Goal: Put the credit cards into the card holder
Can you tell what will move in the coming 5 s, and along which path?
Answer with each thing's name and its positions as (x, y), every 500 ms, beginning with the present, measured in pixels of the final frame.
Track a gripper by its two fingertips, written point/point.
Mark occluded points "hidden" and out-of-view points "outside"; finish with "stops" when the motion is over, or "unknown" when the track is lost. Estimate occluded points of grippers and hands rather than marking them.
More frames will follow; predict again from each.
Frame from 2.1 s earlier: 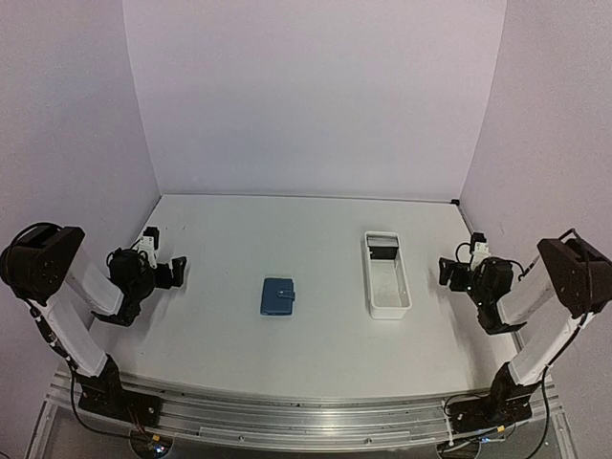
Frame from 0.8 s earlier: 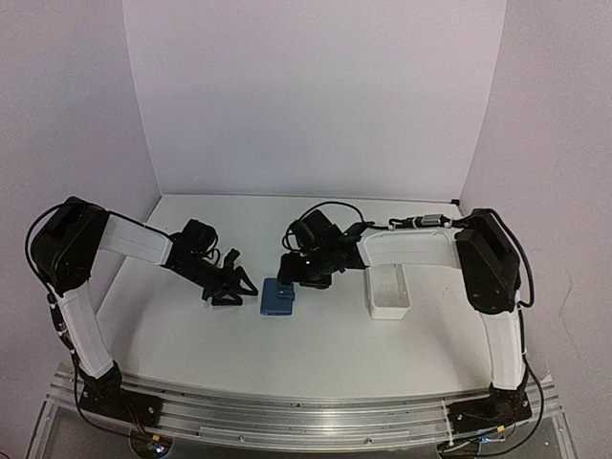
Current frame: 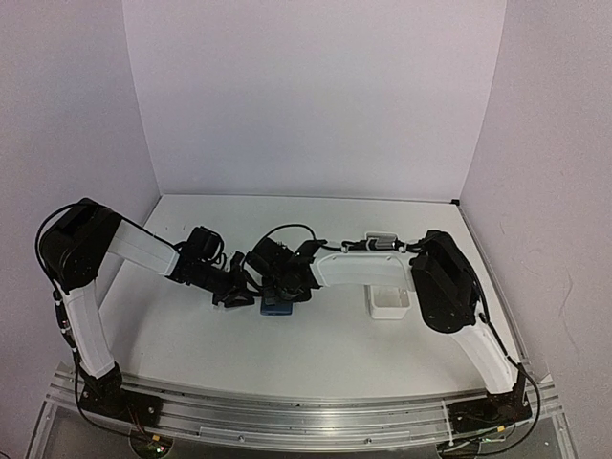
blue card holder: (277, 296) (277, 296) (274, 294) (271, 296) (271, 299) (271, 297) (271, 303) (276, 302) (261, 301) stops
robot's left gripper: (254, 301)/(263, 294) (254, 300)/(263, 293) (262, 296)/(269, 291) (263, 297)/(264, 296) (251, 291)/(263, 285) (238, 289)/(253, 282) (226, 299)/(243, 291) (234, 301)/(251, 291) (238, 291)/(255, 280) (244, 299)/(257, 292) (249, 294)/(254, 292)
robot's right gripper: (272, 294)/(294, 292) (280, 292)/(290, 291) (279, 290)/(286, 290) (285, 292)/(285, 292) (285, 289)/(285, 289) (270, 268)/(270, 268) (309, 302)/(309, 302) (296, 293)/(296, 293) (284, 282)/(284, 282) (270, 277)/(270, 277) (284, 290)/(284, 290)

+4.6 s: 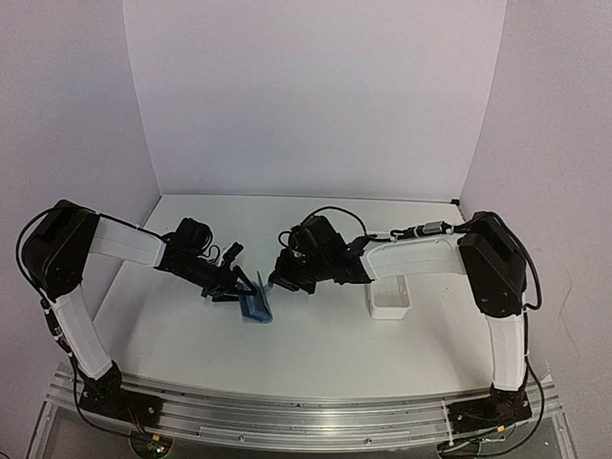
blue card holder: (256, 301) (263, 300) (263, 303) (260, 304) (255, 307) (253, 312) stops
robot's left gripper: (245, 298)/(256, 293) (250, 293)/(254, 292) (254, 290)/(255, 289) (249, 292)/(249, 292) (232, 299)/(232, 299) (230, 303)/(231, 303) (230, 304)/(231, 304) (233, 305)/(233, 305) (211, 294)/(216, 293) (228, 303)/(222, 328) (233, 307)/(227, 329)
robot's right gripper: (271, 279)/(271, 279) (286, 292)/(286, 292) (287, 300)/(287, 300) (285, 286)/(298, 290) (264, 295)/(279, 298) (260, 301)/(275, 308) (251, 300)/(267, 309) (235, 301)/(249, 309) (240, 301)/(250, 306) (241, 298)/(251, 301) (261, 288)/(273, 292)

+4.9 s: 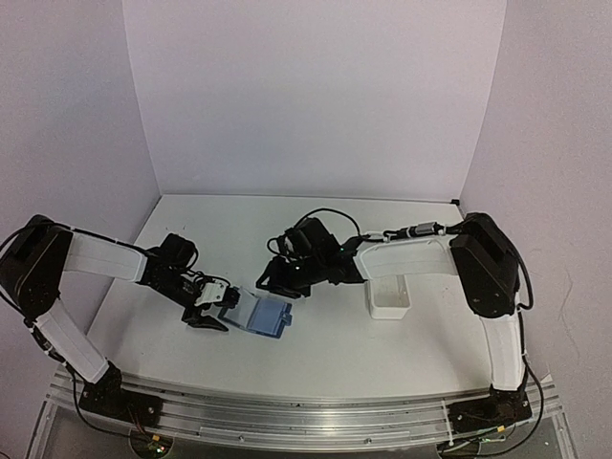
robot's left gripper: (233, 307)/(227, 329) (229, 314)/(224, 332) (232, 309)/(229, 327) (240, 291)/(238, 307) (227, 249)/(237, 260) (203, 295)/(216, 294) (208, 307)/(218, 304) stops
robot's right gripper: (258, 286)/(270, 290) (279, 308)/(293, 311) (287, 300)/(289, 300) (282, 278)/(292, 279) (356, 199)/(379, 175) (381, 252)/(381, 218) (385, 254)/(382, 221) (384, 251)/(381, 219) (383, 252)/(381, 220) (382, 248)/(381, 220) (382, 246)/(382, 222)

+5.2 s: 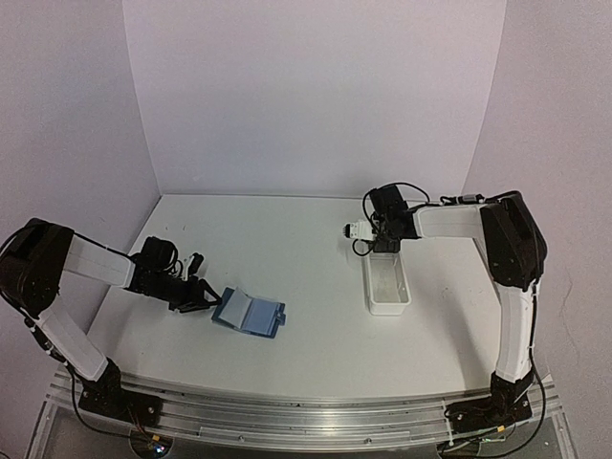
black credit card: hidden hidden (388, 231) (316, 173) (251, 188) (241, 213) (239, 271) (237, 301) (242, 305) (241, 307) (238, 312)
robot's left gripper: (209, 305)/(220, 301) (209, 305)/(220, 301) (208, 306)/(220, 302) (213, 253)/(224, 258) (238, 197)/(229, 212) (239, 201)/(239, 201) (237, 267)/(238, 267) (234, 303)/(235, 303) (238, 302)/(238, 302) (239, 310)/(240, 310) (236, 314)/(236, 314)
robot's right gripper: (382, 244)/(382, 222) (381, 240)/(381, 236) (381, 232)/(381, 232) (344, 158)/(344, 158) (255, 195)/(255, 195) (247, 200)/(247, 200) (269, 255)/(292, 258) (269, 311)/(291, 316) (275, 315)/(285, 317) (279, 315)/(282, 315) (279, 314)/(280, 315)

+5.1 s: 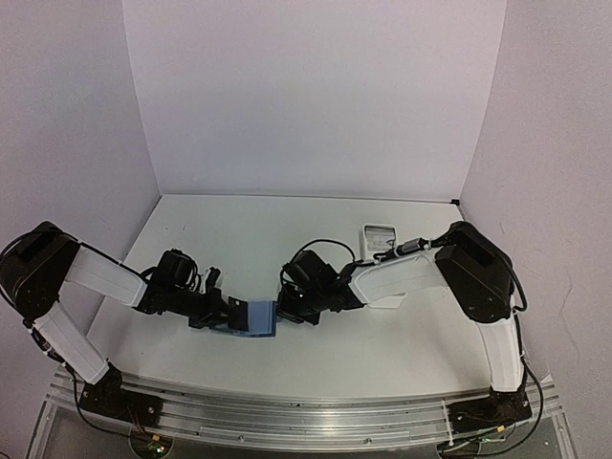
black credit card: (237, 314) (242, 319) (253, 318) (256, 317) (257, 317) (262, 317) stops
robot's left gripper: (236, 317)/(236, 317) (240, 323)/(240, 323) (250, 321)/(250, 321) (245, 316)/(257, 311) (244, 319)/(259, 314) (253, 319)/(267, 314) (253, 321)/(266, 317) (251, 319)/(264, 316) (240, 288)/(259, 284) (221, 319)/(242, 314) (238, 322)/(242, 320)
robot's right gripper: (279, 314)/(280, 314) (278, 314)/(279, 314) (281, 316)/(281, 316) (284, 318)/(284, 318) (284, 318)/(287, 319) (283, 317)/(287, 319) (285, 312)/(298, 319) (287, 307)/(301, 314) (268, 283)/(284, 291) (268, 310)/(284, 317) (265, 309)/(282, 316)

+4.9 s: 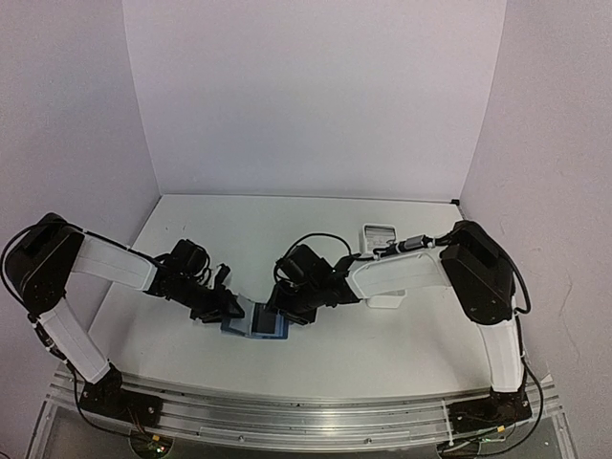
robot's left gripper: (232, 319)/(243, 316) (243, 317)/(243, 316) (245, 309)/(246, 309) (244, 309)/(244, 309) (236, 320)/(237, 320) (236, 320)/(237, 320) (236, 320)/(237, 320) (238, 320)/(239, 319) (238, 319)/(240, 319) (218, 317)/(228, 316) (220, 273)/(228, 276)
robot's right gripper: (266, 309)/(283, 316) (259, 300)/(286, 306) (255, 314)/(285, 314) (258, 313)/(287, 311) (254, 296)/(280, 300) (253, 311)/(274, 318) (254, 314)/(275, 322) (244, 305)/(261, 316) (241, 305)/(256, 315) (250, 313)/(257, 317) (259, 303)/(271, 308)

